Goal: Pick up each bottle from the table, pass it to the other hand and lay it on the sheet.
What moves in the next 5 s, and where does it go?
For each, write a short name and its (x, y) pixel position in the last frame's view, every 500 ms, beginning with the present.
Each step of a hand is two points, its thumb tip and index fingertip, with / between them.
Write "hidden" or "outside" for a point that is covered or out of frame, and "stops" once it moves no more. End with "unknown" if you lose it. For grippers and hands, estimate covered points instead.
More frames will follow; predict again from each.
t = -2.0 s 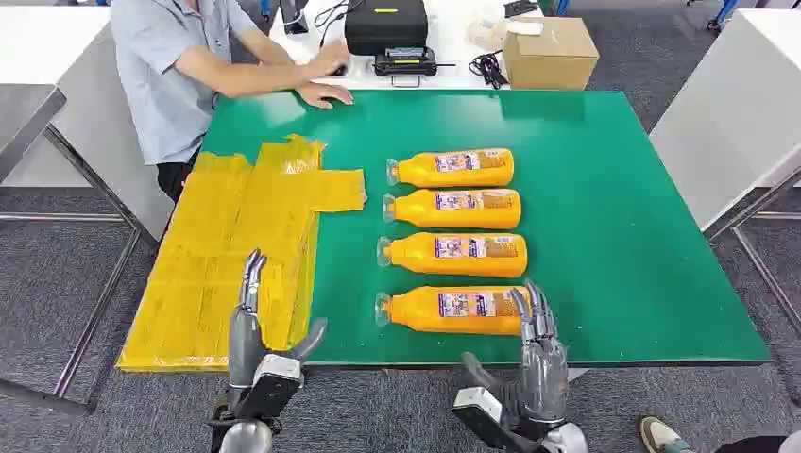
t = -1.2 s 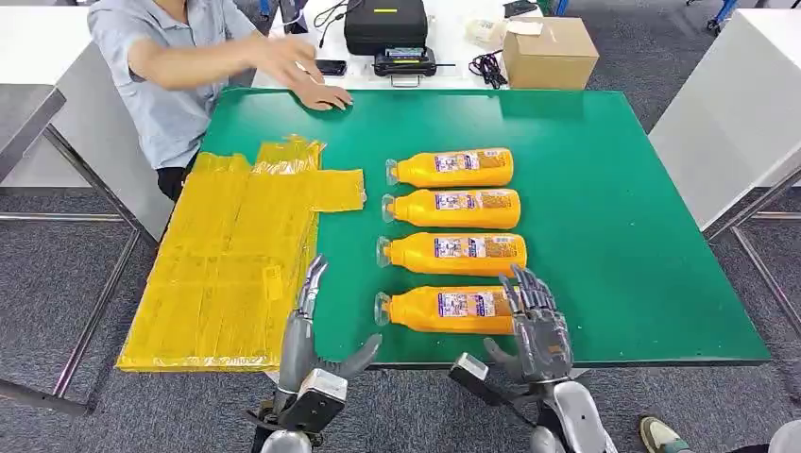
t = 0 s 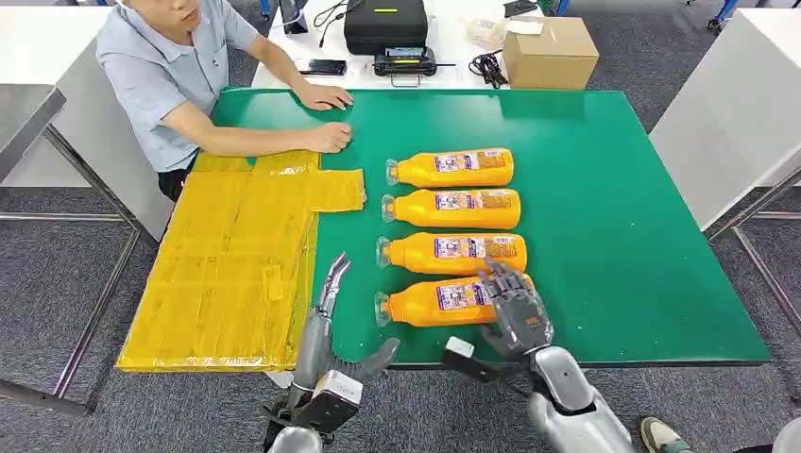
orange detergent bottle: (456, 300) (449, 309) (452, 308) (453, 301) (441, 286) (410, 276) (379, 274) (358, 274) (343, 273) (348, 287) (292, 284)
left robot hand: (397, 340)/(347, 257) (398, 340)/(348, 257) (384, 330)/(326, 253) (366, 318)/(308, 255) (372, 325)/(330, 268) (381, 323)/(339, 265) (383, 311)/(338, 254) (378, 302)/(338, 242) (370, 292)/(336, 239) (369, 309)/(344, 250) (311, 309)/(297, 249)
right robot hand: (481, 329)/(481, 272) (473, 337)/(469, 288) (475, 338)/(476, 288) (477, 335)/(486, 285) (466, 323)/(480, 272) (438, 314)/(451, 259) (411, 310)/(419, 251) (392, 312)/(396, 251) (377, 316)/(384, 244) (384, 341)/(400, 259) (411, 347)/(439, 269)

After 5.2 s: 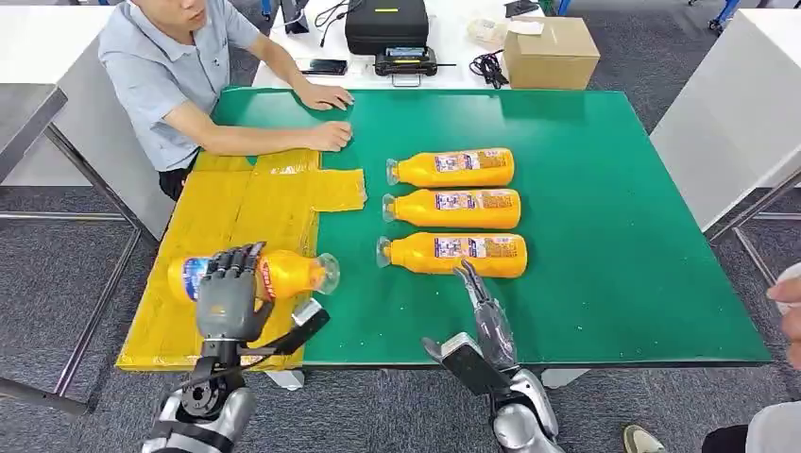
orange detergent bottle: (250, 275) (252, 280) (262, 270) (272, 259) (277, 259) (275, 263) stops
orange detergent bottle: (454, 254) (454, 254) (454, 254) (454, 254) (454, 254) (454, 254) (454, 254) (461, 260) (486, 281) stops
left robot hand: (270, 300)/(262, 244) (269, 304)/(272, 254) (279, 294)/(281, 247) (288, 285)/(291, 240) (296, 287)/(299, 241) (305, 296)/(312, 245) (320, 308)/(330, 250) (356, 329)/(358, 258) (384, 346)/(355, 256) (393, 345)/(361, 255) (400, 344)/(365, 254)
right robot hand: (424, 340)/(457, 268) (427, 337)/(459, 265) (444, 322)/(466, 252) (462, 307)/(472, 239) (472, 302)/(477, 235) (479, 309)/(489, 244) (490, 316)/(504, 253) (509, 311)/(525, 245) (512, 310)/(536, 240) (506, 306)/(517, 242) (503, 302)/(503, 243)
human hand (person's right) on the left: (343, 124)/(352, 129) (343, 124)/(352, 129) (345, 126)/(353, 131) (346, 128)/(355, 133) (347, 128)/(355, 133) (346, 126)/(355, 131) (352, 144)/(362, 149) (385, 232)/(400, 239) (409, 259)/(426, 272) (409, 262)/(426, 270) (370, 255)/(374, 275)
bystander's hand: (768, 294)/(783, 323) (772, 260)/(781, 280) (759, 267)/(767, 287) (746, 274)/(754, 294) outside outside outside outside outside outside outside

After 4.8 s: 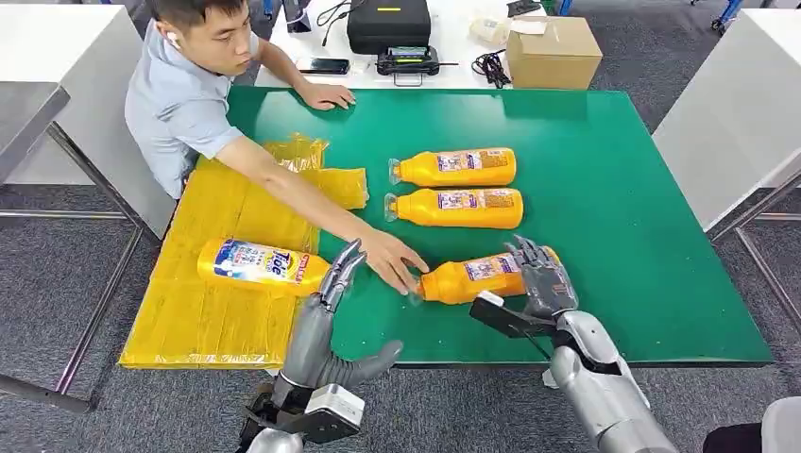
orange detergent bottle: (273, 267) (270, 251) (257, 179) (259, 150) stops
orange detergent bottle: (488, 277) (483, 275) (483, 268) (476, 263) (453, 252) (423, 258) (401, 259) (382, 258) (372, 253) (347, 248) (264, 237)
left robot hand: (399, 344)/(364, 254) (401, 342)/(366, 254) (403, 340)/(369, 253) (403, 337)/(367, 254) (399, 328)/(371, 265) (405, 316)/(368, 257) (402, 301)/(361, 251) (397, 285)/(354, 244) (386, 275)/(346, 234) (361, 276)/(317, 229) (279, 265)/(277, 214)
right robot hand: (503, 304)/(506, 244) (504, 300)/(501, 242) (507, 296)/(504, 246) (500, 294)/(501, 246) (467, 294)/(478, 241) (446, 302)/(449, 243) (429, 302)/(431, 242) (415, 301)/(417, 238) (412, 299)/(419, 225) (438, 309)/(454, 234) (452, 313)/(473, 242)
human hand (person's right) on the left: (409, 263)/(427, 269) (322, 233)/(314, 265) (285, 158)/(289, 183) (300, 93)/(307, 107) (336, 103)/(345, 111) (342, 103)/(352, 108) stops

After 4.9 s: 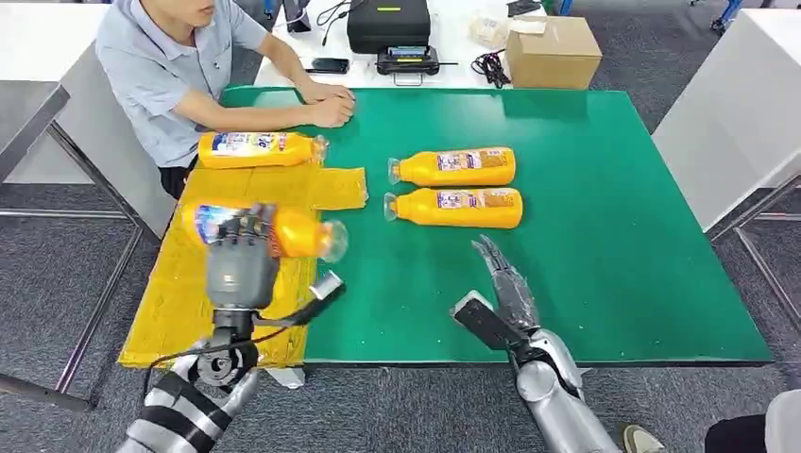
orange detergent bottle: (262, 231) (274, 259) (274, 252) (274, 245) (274, 245) (274, 244) (274, 244) (274, 244) (267, 233) (247, 185) (252, 178)
orange detergent bottle: (454, 208) (454, 208) (454, 208) (454, 208) (454, 208) (463, 237) (476, 269) (486, 285) (488, 275) (486, 275) (477, 276)
left robot hand: (275, 259)/(272, 206) (293, 290)/(300, 245) (298, 284)/(304, 240) (304, 279)/(312, 235) (320, 307)/(325, 246) (351, 339)/(336, 261) (372, 347)/(344, 262) (378, 340)/(348, 259) (385, 337)/(358, 257) (391, 339)/(363, 256) (394, 334)/(350, 245)
right robot hand: (453, 313)/(473, 241) (446, 313)/(472, 244) (447, 316)/(474, 248) (450, 322)/(479, 254) (464, 334)/(501, 270) (496, 338)/(524, 272) (511, 331)/(527, 260) (507, 317)/(520, 246) (515, 300)/(527, 239) (515, 299)/(524, 244) (509, 311)/(515, 258)
human hand (person's right) on the left: (343, 100)/(354, 106) (343, 100)/(353, 106) (343, 100)/(353, 106) (343, 100)/(353, 106) (368, 138)/(378, 149) (397, 209)/(405, 225) (412, 244)/(419, 261) (410, 255)/(400, 270) (287, 222)/(286, 244) (272, 158)/(269, 177) (304, 77)/(306, 92)

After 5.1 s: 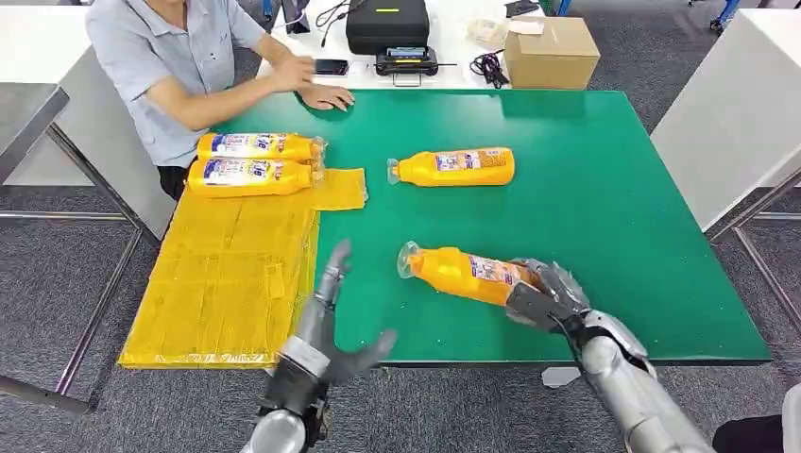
orange detergent bottle: (476, 277) (456, 258) (411, 237) (379, 237) (361, 245) (352, 257) (355, 258) (355, 258) (354, 256) (328, 248) (294, 252)
left robot hand: (394, 333)/(348, 243) (362, 303)/(315, 245) (404, 328)/(364, 253) (401, 314)/(354, 249) (393, 302)/(344, 246) (383, 291)/(334, 243) (372, 284)/(329, 241) (377, 284)/(326, 241) (380, 284)/(321, 236) (350, 279)/(311, 219) (312, 278)/(308, 224)
right robot hand: (508, 313)/(513, 260) (477, 307)/(491, 249) (437, 283)/(448, 223) (410, 283)/(421, 223) (395, 290)/(406, 230) (388, 303)/(397, 242) (386, 305)/(396, 245) (383, 305)/(394, 244) (382, 310)/(385, 235) (419, 322)/(434, 251) (427, 325)/(447, 256)
human hand (person's right) on the left: (310, 61)/(313, 75) (349, 104)/(358, 110) stops

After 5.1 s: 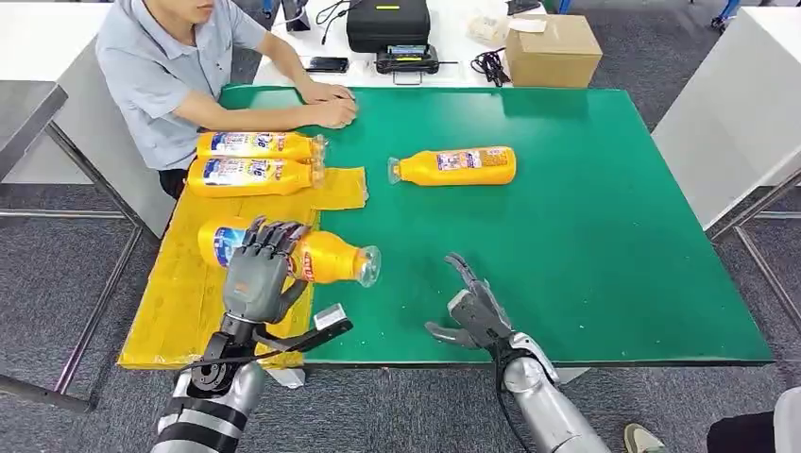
orange detergent bottle: (287, 253) (277, 268) (279, 273) (280, 269) (283, 259) (283, 259) (283, 259) (283, 259) (283, 259) (272, 238) (257, 210)
orange detergent bottle: (453, 168) (453, 168) (453, 168) (453, 168) (453, 168) (460, 195) (467, 221) (474, 248) (477, 272) (480, 286) (481, 285)
left robot hand: (304, 278)/(308, 226) (297, 292)/(302, 244) (297, 297)/(304, 249) (299, 293)/(307, 243) (307, 285)/(314, 240) (315, 295)/(295, 243) (323, 305)/(276, 247) (333, 315)/(266, 250) (354, 328)/(294, 252) (371, 337)/(316, 255) (377, 339)/(323, 255)
right robot hand: (427, 325)/(447, 257) (421, 327)/(439, 255) (411, 322)/(431, 247) (410, 320)/(429, 245) (409, 318)/(428, 244) (430, 328)/(454, 254) (451, 338)/(481, 264) (474, 345)/(505, 271) (501, 341)/(519, 271) (522, 331)/(532, 262) (527, 319)/(538, 250)
human hand (person's right) on the left: (349, 101)/(358, 109) (349, 101)/(358, 109) (349, 103)/(358, 110) (349, 104)/(358, 111) (349, 104)/(358, 111) (371, 152)/(377, 165) (392, 200)/(396, 219) (402, 238)/(405, 262) (368, 236)/(373, 265) (326, 222)/(324, 250) (297, 206)/(285, 228)

